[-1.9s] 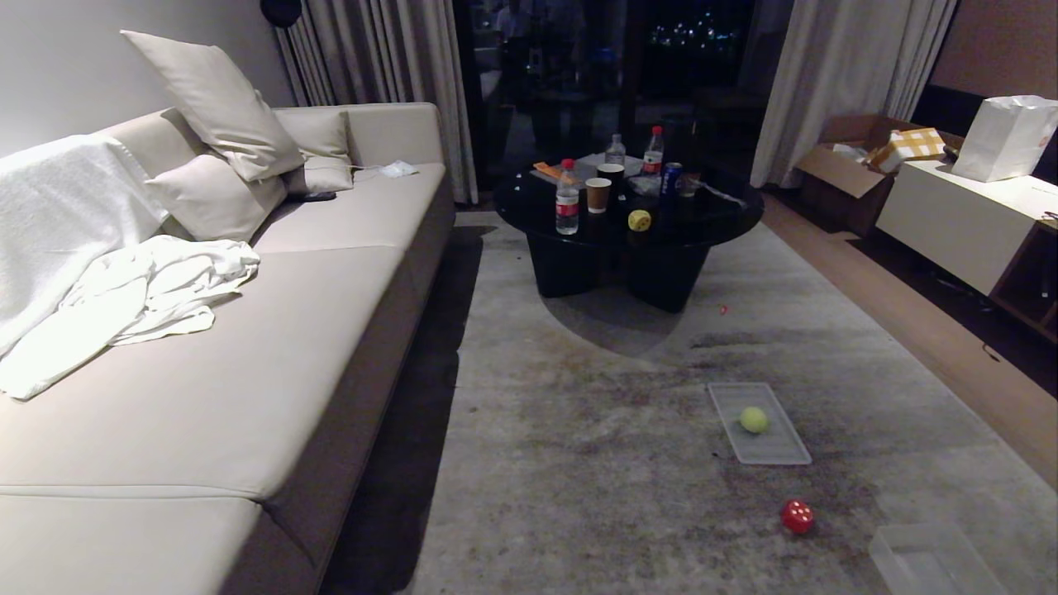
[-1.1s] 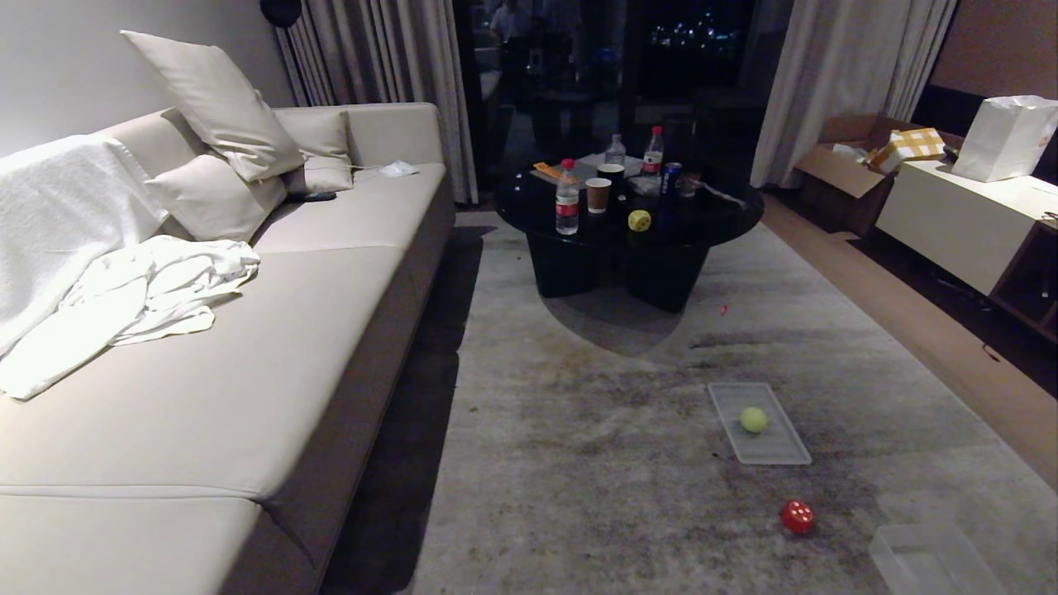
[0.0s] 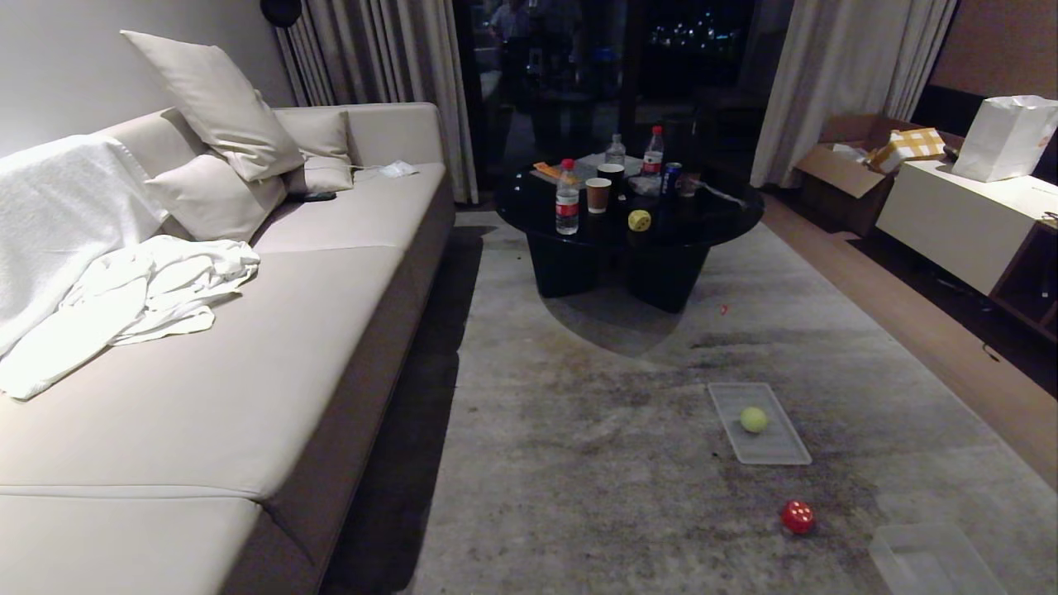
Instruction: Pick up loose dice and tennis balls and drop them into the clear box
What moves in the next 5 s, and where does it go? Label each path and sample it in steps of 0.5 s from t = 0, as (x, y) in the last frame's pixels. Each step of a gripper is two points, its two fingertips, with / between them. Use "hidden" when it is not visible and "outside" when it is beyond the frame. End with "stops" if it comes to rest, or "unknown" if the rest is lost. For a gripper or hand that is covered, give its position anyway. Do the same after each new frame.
red die: (798, 517) (807, 535) (830, 576) hidden (807, 580) (735, 540) (663, 508) (661, 489) (663, 465) (665, 442) (669, 419)
yellow-green tennis ball: (752, 420) (760, 432) (778, 462) (790, 482) (758, 470) (674, 439) (600, 422) (599, 403) (600, 378) (602, 352) (605, 325)

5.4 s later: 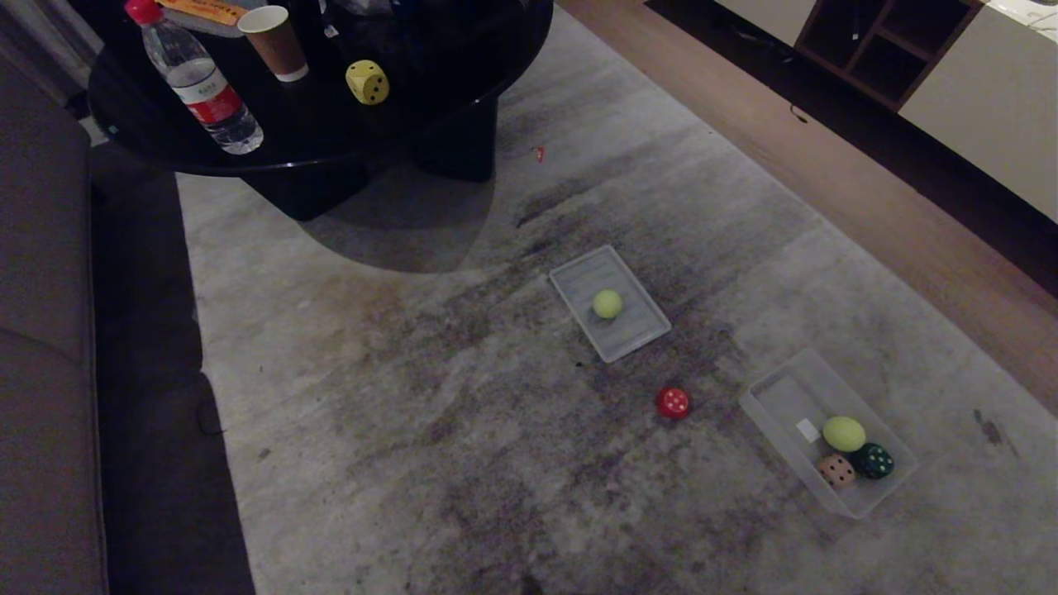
red die: (671, 402) (678, 381) (686, 360) (697, 340) (710, 320) (722, 306) stops
yellow-green tennis ball: (607, 304) (612, 275) (617, 246) (625, 216) (634, 182) (643, 155) stops
robot's right gripper: outside outside outside outside outside outside outside (1006, 470)/(1008, 470) (812, 359)/(814, 360) (737, 355)/(777, 367) (709, 328)/(760, 342)

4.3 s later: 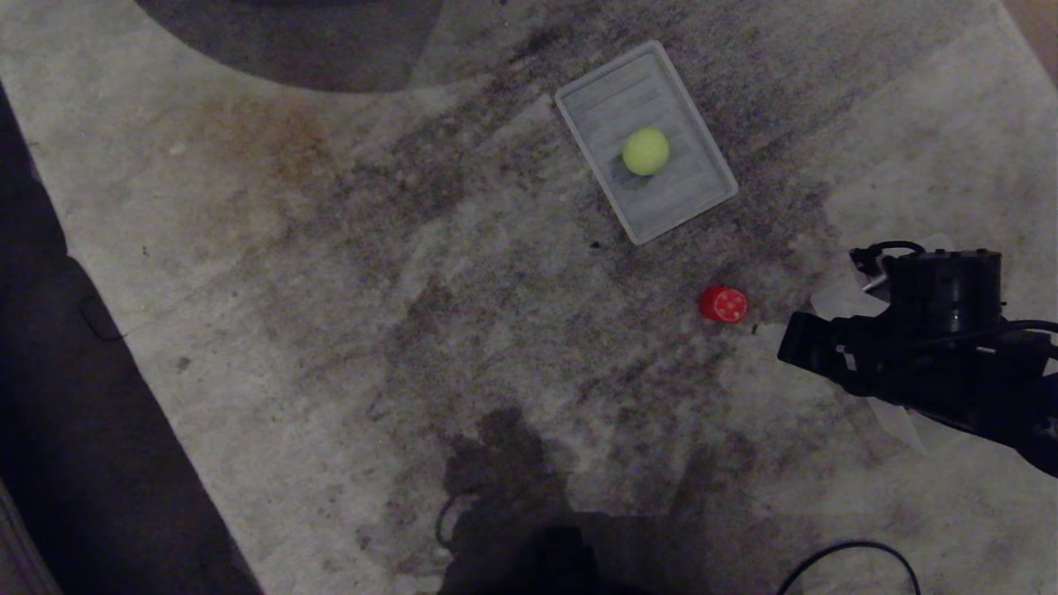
red die: (722, 304) (722, 304) (722, 304) (723, 304) (729, 307) (769, 326) (843, 323) (926, 305) stops
robot's right gripper: (762, 361)/(789, 370) (717, 329)/(764, 342) (704, 328)/(757, 343) (694, 323)/(749, 341) (706, 326)/(736, 334) (724, 349)/(756, 357) (839, 366)/(883, 376) (926, 318)/(989, 337) (943, 311)/(1033, 337) (986, 446)/(1005, 452) outside

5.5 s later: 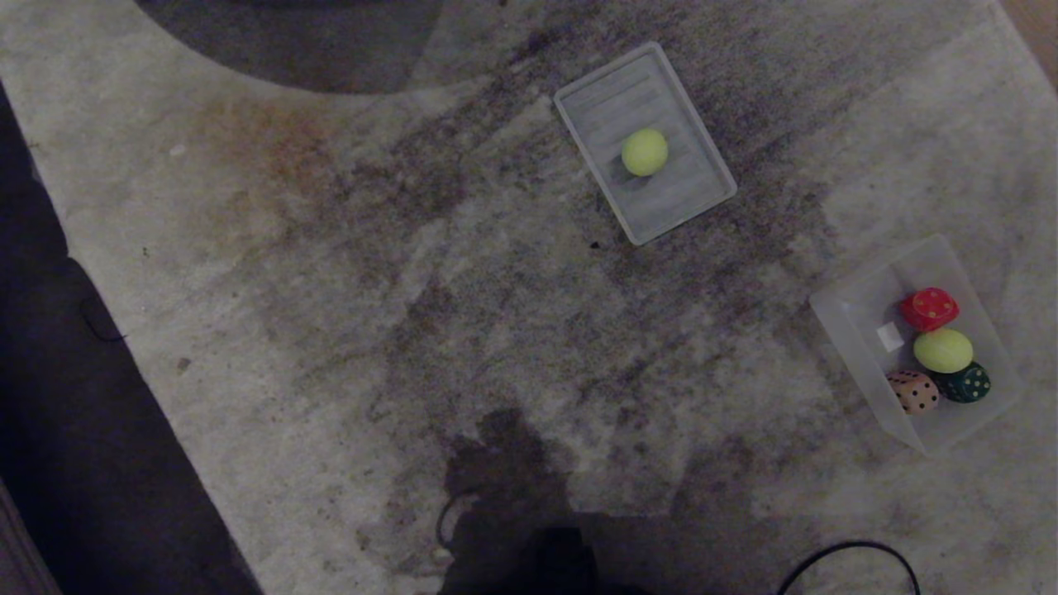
red die: (929, 309) (929, 309) (929, 309) (930, 363) (932, 421) (957, 472) (982, 523) (1003, 574) (985, 531) (954, 474) (946, 444)
yellow-green tennis ball: (645, 152) (645, 152) (645, 152) (647, 206) (651, 266) (702, 292) (752, 317) (806, 344) (757, 322) (689, 299) (665, 290)

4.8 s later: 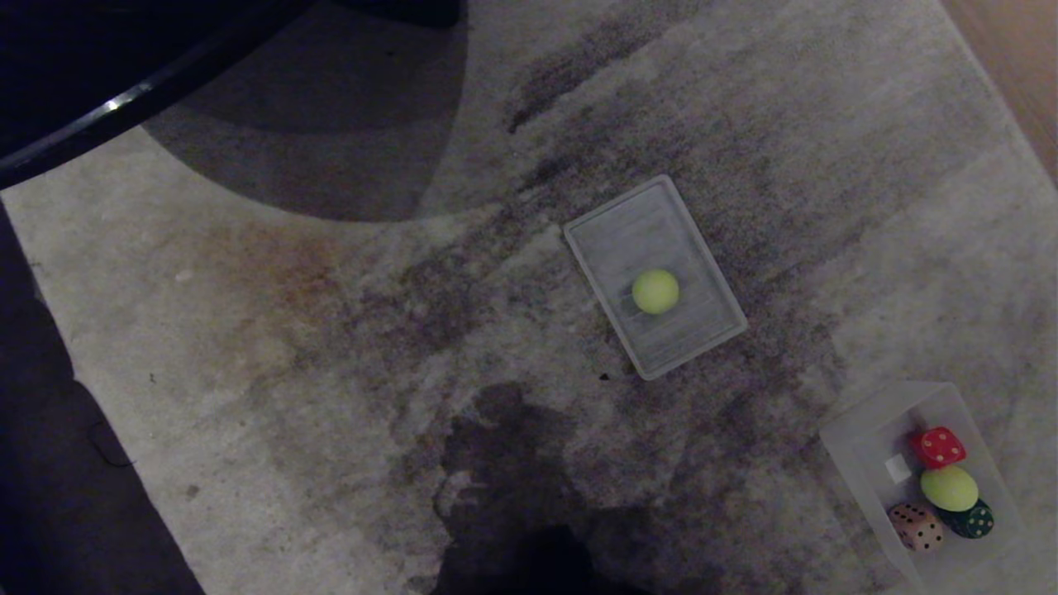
red die: (936, 446) (961, 441) (998, 438) (998, 436) (997, 442) (998, 469) (1012, 462) (1030, 455) (1032, 455) (1032, 455) hidden
yellow-green tennis ball: (655, 291) (682, 289) (722, 288) (721, 287) (721, 294) (723, 320) (736, 309) (754, 296) stops
robot's right gripper: outside outside outside outside outside outside outside outside outside outside (947, 437)/(948, 437)

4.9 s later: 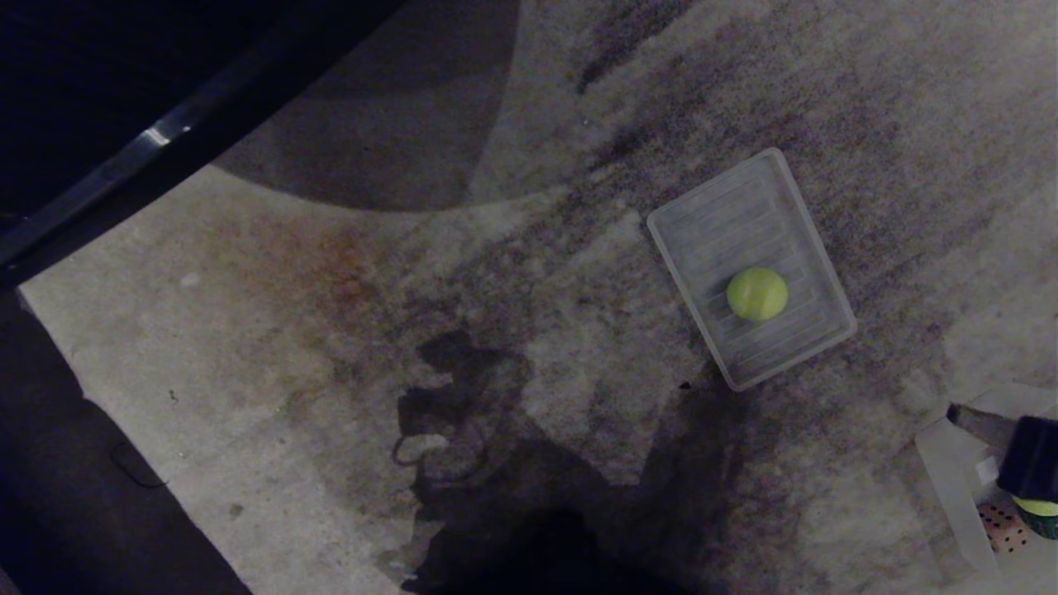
yellow-green tennis ball: (757, 294) (757, 294) (757, 294) (757, 294) (757, 294) (806, 331) (873, 381) (940, 431) hidden hidden hidden
robot's right gripper: (975, 462)/(977, 462) (805, 366)/(824, 369) (755, 378)/(807, 374) (737, 382)/(802, 377) (723, 333)/(792, 331) (721, 325)/(781, 324) (733, 333)/(772, 332) (841, 430)/(891, 426) outside outside outside

